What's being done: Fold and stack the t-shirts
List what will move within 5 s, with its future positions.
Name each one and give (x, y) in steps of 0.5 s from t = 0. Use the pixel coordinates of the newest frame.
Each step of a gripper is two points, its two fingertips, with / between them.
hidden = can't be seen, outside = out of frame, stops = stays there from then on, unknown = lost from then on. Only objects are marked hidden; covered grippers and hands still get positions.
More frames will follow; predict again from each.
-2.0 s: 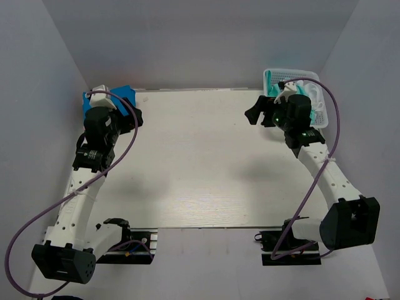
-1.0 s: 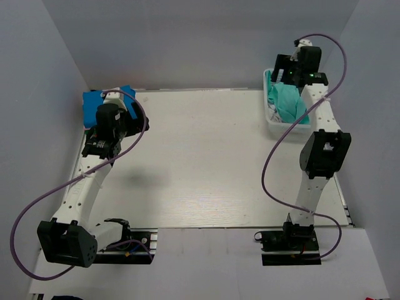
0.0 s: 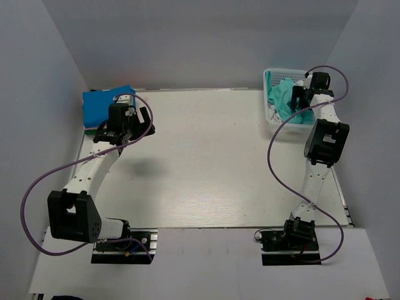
teal t-shirt: (290, 100) (298, 83) (312, 51) (282, 60) (217, 122) (202, 147) (202, 147) (198, 148) (203, 124) (250, 89) (292, 71)
white t-shirt: (296, 101) (302, 94) (310, 75) (279, 84) (223, 137) (220, 141) stops
robot's left gripper: (135, 133)/(154, 127) (136, 133)/(154, 127) (133, 126)/(152, 120) (132, 123)/(151, 117) (131, 134)/(149, 128) (133, 141)/(151, 135) (134, 146)/(152, 139) (133, 148)/(151, 141) (133, 148)/(151, 141) (133, 148)/(150, 141) (136, 145)/(154, 139)
robot's right gripper: (294, 108)/(311, 109) (300, 106)/(302, 106) (332, 33)/(336, 33) (302, 17)/(305, 17) (226, 98)/(234, 94) (222, 126)/(236, 121) (203, 140)/(217, 131) (205, 145)/(205, 145) (205, 107)/(205, 107) (258, 50)/(258, 50) (306, 47)/(306, 47)

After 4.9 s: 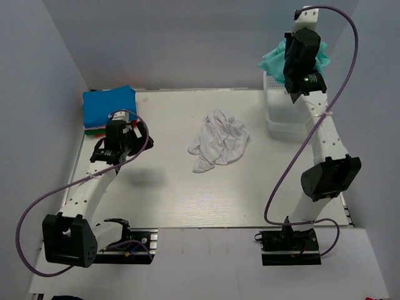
teal t-shirt: (294, 61) (289, 96) (291, 102) (291, 102) (291, 102) (291, 102) (291, 102) hidden (291, 102) stops
white t-shirt: (220, 141) (220, 141) (220, 141) (219, 142) (219, 141) (214, 127) (204, 112) (206, 116) (213, 151) (216, 166) (216, 166)
robot's left gripper: (134, 147)/(152, 141) (156, 151)/(172, 147) (186, 164)/(202, 165) (198, 163)/(198, 163) (198, 158)/(198, 158) (186, 128)/(186, 128) (125, 96)/(125, 96) (99, 89)/(99, 89) (137, 123)/(157, 118) (141, 129)/(160, 123) (153, 167)/(171, 161)
robot's right gripper: (301, 42)/(301, 42) (289, 87)/(309, 86) (254, 98)/(272, 96) (242, 133)/(258, 134) (244, 138)/(249, 139) (252, 111)/(252, 111) (295, 65)/(295, 65) (323, 58)/(323, 58) (252, 94)/(256, 95) (245, 110)/(263, 112) (241, 143)/(257, 148)

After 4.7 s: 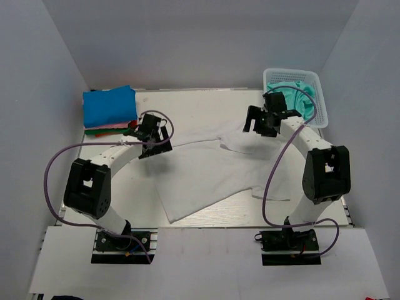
white t-shirt: (216, 166) (216, 166) (216, 166) (216, 164) (217, 158) (217, 157) (217, 157) (215, 156) (209, 151) (208, 150) (206, 147)
robot's left gripper: (149, 155)/(167, 149) (156, 170)/(173, 164) (157, 172)/(174, 167) (155, 171)/(172, 167) (153, 169)/(171, 165) (152, 141)/(170, 136) (148, 144)/(163, 141) (151, 142)/(151, 142) (131, 124)/(147, 120) (147, 134)/(165, 129) (156, 138)/(173, 134)
robot's right gripper: (244, 131)/(261, 134) (239, 149)/(253, 154) (244, 148)/(244, 148) (244, 127)/(244, 127) (232, 80)/(246, 85) (231, 102)/(247, 104) (236, 133)/(252, 136) (237, 141)/(254, 145) (240, 142)/(256, 146) (242, 138)/(260, 142) (243, 144)/(260, 148)

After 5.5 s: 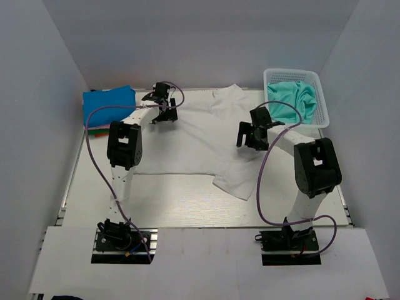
white t-shirt: (201, 139) (201, 139) (201, 139) (201, 139) (201, 140) (201, 142) (201, 140) (201, 135) (200, 130) stops
robot's left gripper: (155, 122)/(172, 120) (132, 153)/(150, 144) (125, 184)/(141, 172) (130, 178)/(139, 170) (135, 174)/(135, 174) (135, 175)/(135, 175) (137, 175)/(137, 175) (137, 154)/(137, 154) (135, 139)/(135, 139) (127, 135)/(142, 124) (140, 140)/(156, 130)
robot's right gripper: (238, 146)/(256, 149) (241, 158)/(260, 161) (244, 188)/(263, 190) (243, 198)/(262, 198) (245, 197)/(245, 197) (249, 194)/(249, 194) (244, 182)/(244, 182) (244, 148)/(244, 148) (243, 129)/(243, 129) (233, 114)/(248, 117) (231, 139)/(247, 143)

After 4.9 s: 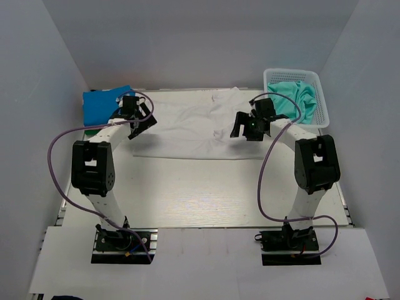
white t-shirt: (200, 127) (200, 138) (198, 157) (198, 158) (198, 158) (198, 158) (198, 157) (198, 157) (197, 164) (196, 170) (196, 171)
robot's left gripper: (138, 134)/(153, 124) (138, 157)/(154, 146) (128, 161)/(144, 149) (125, 141)/(141, 131) (130, 138)/(137, 134) (130, 136)/(140, 129) (138, 130)/(138, 130) (134, 125)/(134, 125) (132, 136)/(132, 136) (129, 148)/(129, 148) (114, 160)/(127, 145)
robot's right gripper: (231, 136)/(247, 139) (233, 155)/(249, 158) (234, 156)/(251, 157) (227, 114)/(244, 115) (224, 106)/(240, 105) (225, 109)/(234, 108) (229, 111)/(229, 111) (235, 107)/(235, 107) (243, 129)/(243, 129) (245, 150)/(245, 150) (235, 174)/(251, 171)

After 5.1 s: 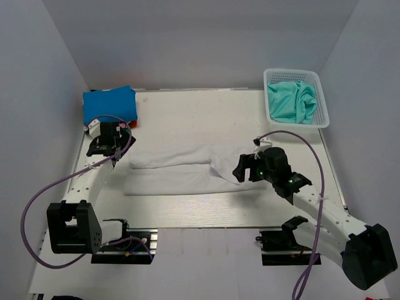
white t-shirt: (196, 171) (196, 169) (198, 160) (202, 158) (204, 163) (203, 165) (204, 161) (206, 152) stops
robot's left gripper: (116, 156)/(130, 141) (135, 166)/(149, 154) (143, 176)/(157, 164) (180, 183)/(197, 175) (190, 213)/(211, 211) (172, 179)/(194, 174) (156, 154)/(175, 148) (166, 168)/(184, 166) (170, 196)/(187, 194) (181, 205)/(189, 205) (184, 204)/(184, 204)
robot's right gripper: (233, 172)/(250, 169) (229, 164)/(246, 165) (225, 137)/(242, 138) (208, 116)/(222, 111) (199, 115)/(212, 108) (204, 117)/(220, 114) (206, 128)/(222, 126) (205, 119)/(220, 116) (217, 158)/(234, 157) (222, 209)/(238, 209) (227, 205)/(227, 205)

